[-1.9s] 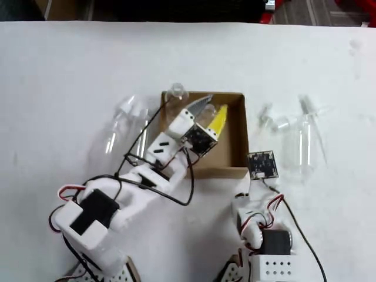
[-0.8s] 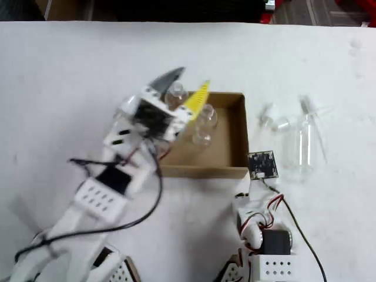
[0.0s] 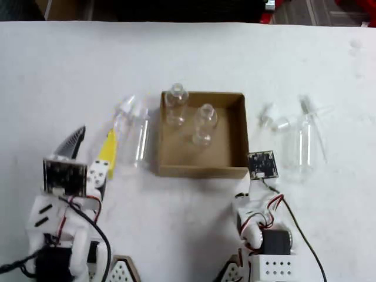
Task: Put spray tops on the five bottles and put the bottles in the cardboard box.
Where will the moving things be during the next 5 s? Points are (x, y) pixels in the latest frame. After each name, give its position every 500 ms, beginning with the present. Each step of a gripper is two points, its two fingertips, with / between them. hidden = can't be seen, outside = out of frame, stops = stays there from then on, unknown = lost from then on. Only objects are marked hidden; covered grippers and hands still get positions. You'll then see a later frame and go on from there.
clear plastic bottle: (108, 147) (108, 147) (108, 147) (108, 147) (108, 147) (108, 147) (108, 147) (104, 146) (99, 142) (98, 132) hidden
left gripper: (85, 126)/(113, 128) (89, 134)/(115, 136) (88, 137)/(113, 140) (79, 128)/(105, 133) (79, 113)/(105, 118) (89, 110)/(116, 116) (95, 122)/(123, 129) (96, 126)/(122, 132) (94, 121)/(115, 126) (101, 98)/(126, 108) (107, 110)/(135, 122)

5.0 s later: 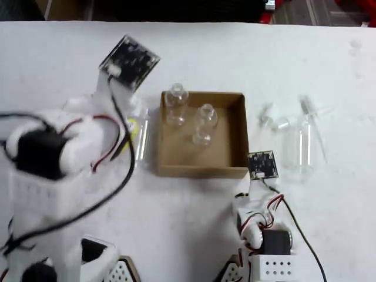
clear plastic bottle: hidden hidden (116, 134) (169, 138) (171, 140) (173, 142) (173, 145) (173, 148) stops
left gripper: (107, 110)/(135, 122) (107, 125)/(132, 136) (107, 110)/(126, 116) (158, 113)/(173, 123) (163, 115)/(178, 123) (168, 117)/(182, 123) (170, 124)/(184, 130) (170, 131)/(187, 139) (165, 131)/(191, 142) (141, 131)/(168, 139) (117, 130)/(146, 136)

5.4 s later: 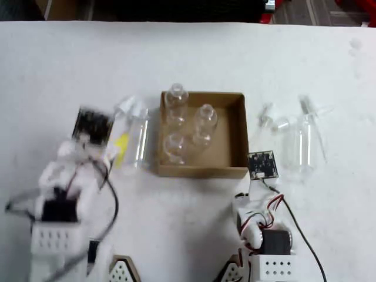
clear plastic bottle: (137, 140) (137, 140) (137, 140) (133, 136) (129, 133) (129, 132) (120, 118) (106, 100) (110, 117) (147, 127) (150, 142)
white spray top with tube: (130, 125) (130, 125) (130, 125) hidden hidden hidden hidden (118, 123) stops
left gripper: (98, 129)/(128, 134) (106, 133)/(136, 137) (119, 143)/(153, 148) (119, 144)/(148, 149) (119, 144)/(146, 149) (119, 143)/(148, 147) (108, 133)/(136, 136) (89, 117)/(122, 117) (98, 124)/(131, 130) (131, 134)/(162, 144) (134, 147)/(163, 159)

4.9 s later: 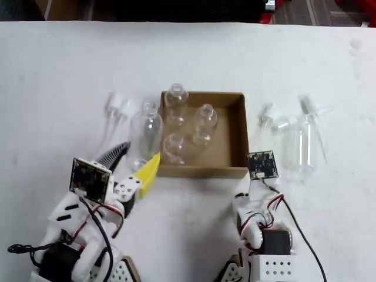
clear plastic bottle: (204, 125) (204, 125) (204, 123) (204, 123) (204, 123) (203, 122) (199, 119) (195, 116) (204, 120) (215, 126) (217, 126)
clear plastic bottle: (145, 136) (169, 166) (193, 194) (207, 186) (214, 178) (226, 160) (245, 128) (264, 96) (259, 84) (248, 77) (248, 77)
left gripper: (130, 142)/(160, 152) (150, 169)/(178, 189) (178, 190)/(200, 214) (190, 183)/(210, 207) (199, 174)/(220, 197) (205, 169)/(223, 187) (206, 167)/(216, 179) (207, 165)/(210, 170) (198, 161)/(200, 164) (186, 156)/(189, 160) (103, 135)/(106, 137)
right gripper: (248, 176)/(253, 176) (248, 176)/(253, 176) (245, 167)/(250, 167) (248, 140)/(254, 138) (237, 156)/(251, 146) (234, 159)/(256, 146) (243, 144)/(271, 133) (251, 128)/(286, 121) (264, 127)/(300, 124) (277, 128)/(313, 130) (263, 123)/(295, 124)

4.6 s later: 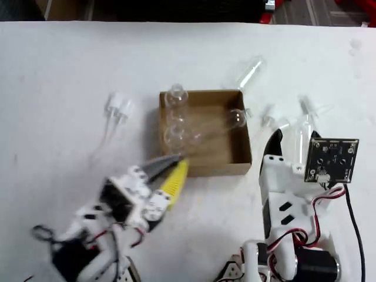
clear plastic bottle: (176, 106) (176, 106) (176, 106) (176, 106) (176, 106) (176, 106) (176, 106) (171, 106) (183, 108) (196, 109) (207, 111)
clear plastic bottle: (217, 126) (217, 126) (217, 127) (217, 127) (215, 126) (213, 127) (213, 129) (210, 130) (209, 132) (208, 133) (207, 135)
left gripper: (184, 156)/(187, 159) (90, 131)/(94, 133) (81, 123)/(84, 124) (79, 118)/(82, 118) stops
right gripper: (279, 129)/(314, 130) (260, 123)/(292, 123) (248, 119)/(278, 125) (240, 118)/(268, 128) (240, 117)/(266, 129) (240, 118)/(264, 129) (237, 121)/(262, 132) (237, 119)/(264, 132) (234, 116)/(261, 128) (231, 112)/(257, 123) (229, 110)/(254, 120)

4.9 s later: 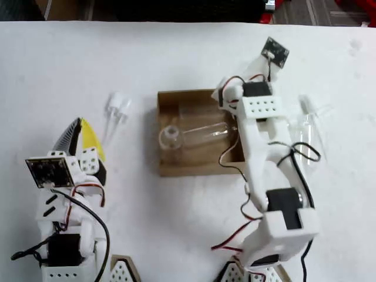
clear plastic bottle: (207, 111) (208, 111) (208, 111) (204, 113) (198, 116) (192, 119) (184, 122) stops
clear plastic bottle: (207, 135) (207, 135) (207, 135) (208, 135) (208, 137) (208, 138) (210, 146) stops
right gripper: (229, 109)/(254, 120) (229, 113)/(251, 124) (230, 117)/(247, 127) (225, 113)/(243, 122) (219, 108)/(239, 115) (213, 103)/(235, 107) (206, 102)/(231, 99) (210, 123)/(234, 117) (205, 141)/(230, 134) (202, 144)/(226, 136) (199, 147)/(223, 138)

